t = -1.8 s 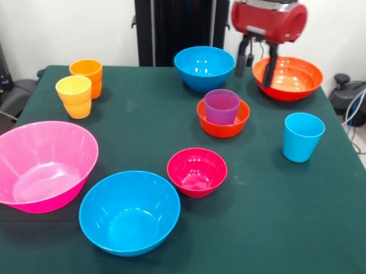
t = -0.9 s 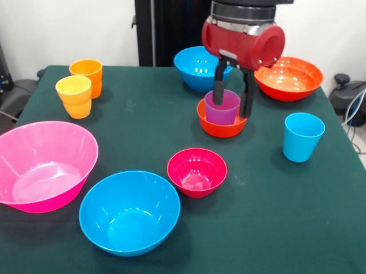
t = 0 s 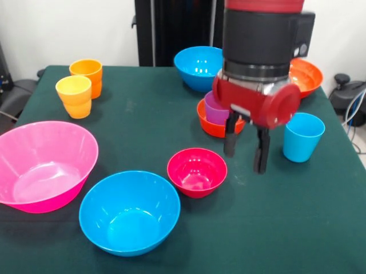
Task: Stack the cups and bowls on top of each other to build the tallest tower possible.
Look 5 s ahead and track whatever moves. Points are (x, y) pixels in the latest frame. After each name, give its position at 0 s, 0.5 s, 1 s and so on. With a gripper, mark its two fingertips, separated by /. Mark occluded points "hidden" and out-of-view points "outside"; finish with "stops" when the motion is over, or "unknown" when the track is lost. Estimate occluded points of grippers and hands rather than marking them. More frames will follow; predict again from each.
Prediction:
small magenta bowl: (197, 172) (197, 172) (197, 172) (197, 172) (197, 172) (197, 172) (197, 172) (191, 174) (190, 175) (191, 175) (188, 174)
gripper: (255, 169)/(234, 156) (244, 220)/(221, 204) (235, 244)/(213, 226) (243, 200)/(223, 183) (250, 177)/(229, 161) (234, 191)/(214, 174) (219, 204)/(202, 186) (211, 205)/(199, 191) (203, 202)/(203, 202) (213, 194)/(213, 194) (233, 147)/(233, 147)

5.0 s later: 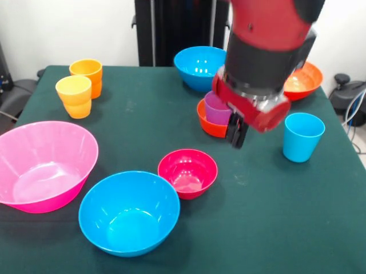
small magenta bowl: (188, 174) (188, 174) (188, 174) (188, 174) (188, 174) (187, 174) (182, 172) (176, 148) (195, 85) (223, 38) (260, 47)
gripper: (233, 147)/(233, 147) (246, 138)/(227, 121) (243, 153)/(223, 137) (234, 177)/(216, 161) (218, 204)/(202, 189) (207, 206)/(193, 191) (196, 193)/(195, 191) (190, 166)/(190, 166) (201, 103)/(201, 103) (248, 43)/(248, 43) (283, 59)/(283, 59)

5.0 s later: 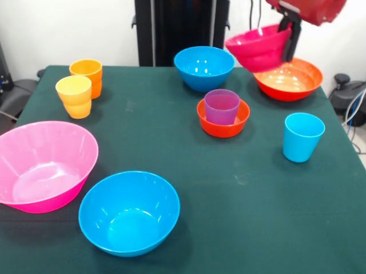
small magenta bowl: (260, 47) (256, 54) (235, 49) (226, 51) (222, 72) (220, 82) (219, 86) (219, 88) (217, 93) (217, 93) (222, 92)
gripper: (283, 59)/(283, 59) (280, 66)/(280, 66) (251, 61)/(251, 61) (243, 63)/(243, 63) (235, 88)/(235, 88) (231, 103)/(231, 103) (227, 102)/(227, 102) (229, 104)/(229, 104) (225, 114)/(225, 114) (226, 114)/(226, 114) (232, 112)/(232, 112)

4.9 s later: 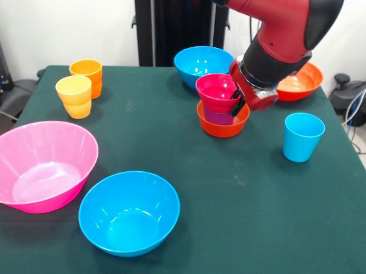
small magenta bowl: (221, 92) (224, 90) (228, 86) (221, 88) (216, 87) (215, 88) (219, 90) (219, 90) (219, 90) (220, 90) (231, 93)
gripper: (231, 112)/(231, 112) (235, 109)/(235, 109) (237, 105)/(237, 105) (237, 111)/(229, 95) (231, 106)/(223, 90) (231, 102)/(223, 86) (237, 101)/(228, 85) (241, 104)/(232, 88) (249, 105)/(239, 89) (244, 118)/(235, 103) (242, 130)/(232, 115)

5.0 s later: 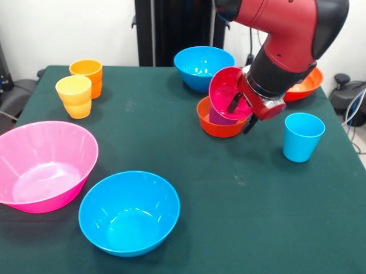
small magenta bowl: (232, 93) (234, 92) (226, 85) (214, 79) (208, 76) (206, 77) (205, 79) (208, 81) (207, 85) stops
translucent purple cup: (225, 108) (226, 108) (224, 107) (219, 104) (218, 102) (218, 102) (217, 103) (222, 104) stops
gripper: (242, 130)/(232, 115) (245, 130)/(235, 115) (244, 104)/(235, 89) (230, 72)/(222, 57) (241, 63)/(232, 49) (269, 112)/(256, 101) (308, 132)/(291, 123) (329, 127)/(311, 119) (328, 126)/(310, 118) (317, 118)/(300, 108) (306, 97)/(290, 87)

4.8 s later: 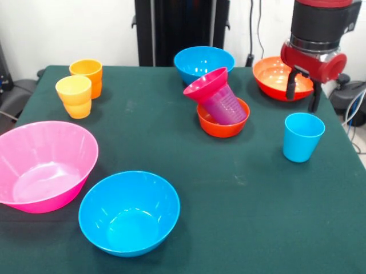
gripper: (309, 109)/(293, 99) (289, 57)/(273, 46) (255, 10)/outside (206, 30)/(194, 21) (205, 65)/(194, 56) (217, 56)/(206, 48) (211, 51)/(200, 43) (218, 62)/(206, 55) (232, 81)/(219, 75) (237, 88)/(224, 81) (240, 91)/(227, 84)

